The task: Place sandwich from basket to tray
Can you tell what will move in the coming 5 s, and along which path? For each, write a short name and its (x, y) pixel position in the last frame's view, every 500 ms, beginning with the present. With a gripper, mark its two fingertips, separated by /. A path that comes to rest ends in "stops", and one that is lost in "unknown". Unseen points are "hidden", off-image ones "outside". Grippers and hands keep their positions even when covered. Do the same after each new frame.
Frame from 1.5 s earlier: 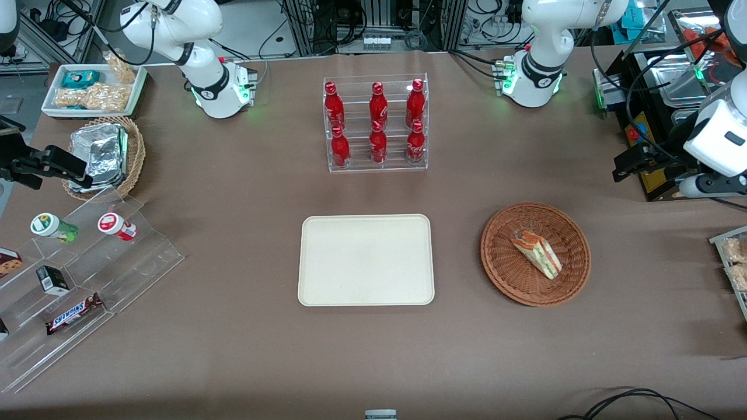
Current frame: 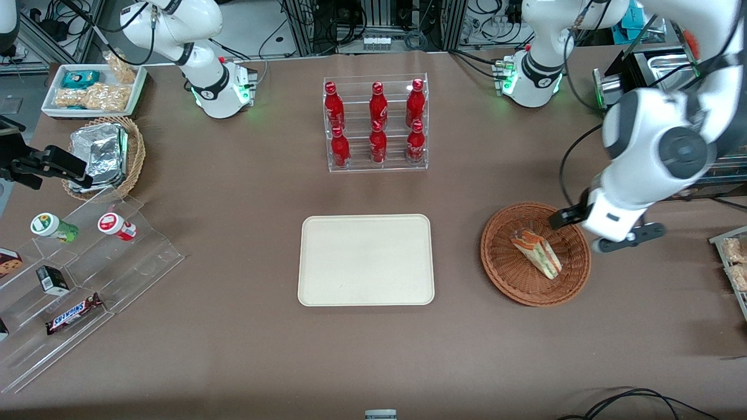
wrapped triangular sandwich: (537, 253) (537, 253) (537, 253) (535, 247) (517, 242) (470, 249) (406, 259) (371, 264) stops
gripper: (555, 226)/(591, 215) (542, 248)/(563, 226) (534, 256)/(551, 232) (531, 255)/(539, 242) (536, 235)/(540, 232) (459, 254)/(464, 253) (383, 254)/(388, 255) (366, 255)/(371, 255) (360, 254)/(371, 254) (364, 249)/(399, 244) (443, 246)/(479, 234)

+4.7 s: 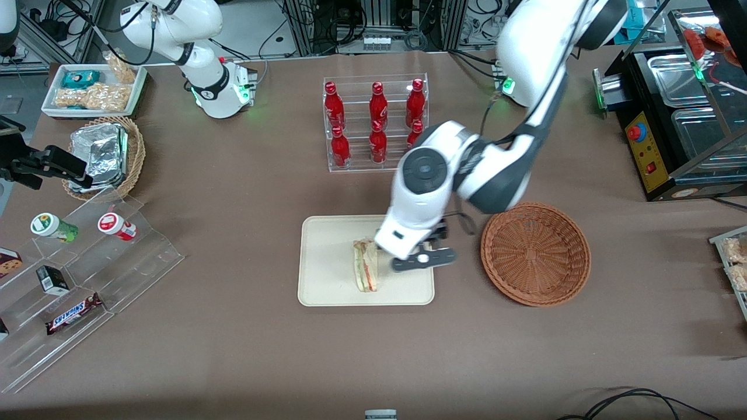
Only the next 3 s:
gripper: (392, 249)/(429, 242) (470, 243)/(506, 230) (530, 217)/(572, 210) (565, 190)/(609, 181) (586, 191)/(630, 182) (602, 187)/(647, 179) (612, 184)/(657, 176)

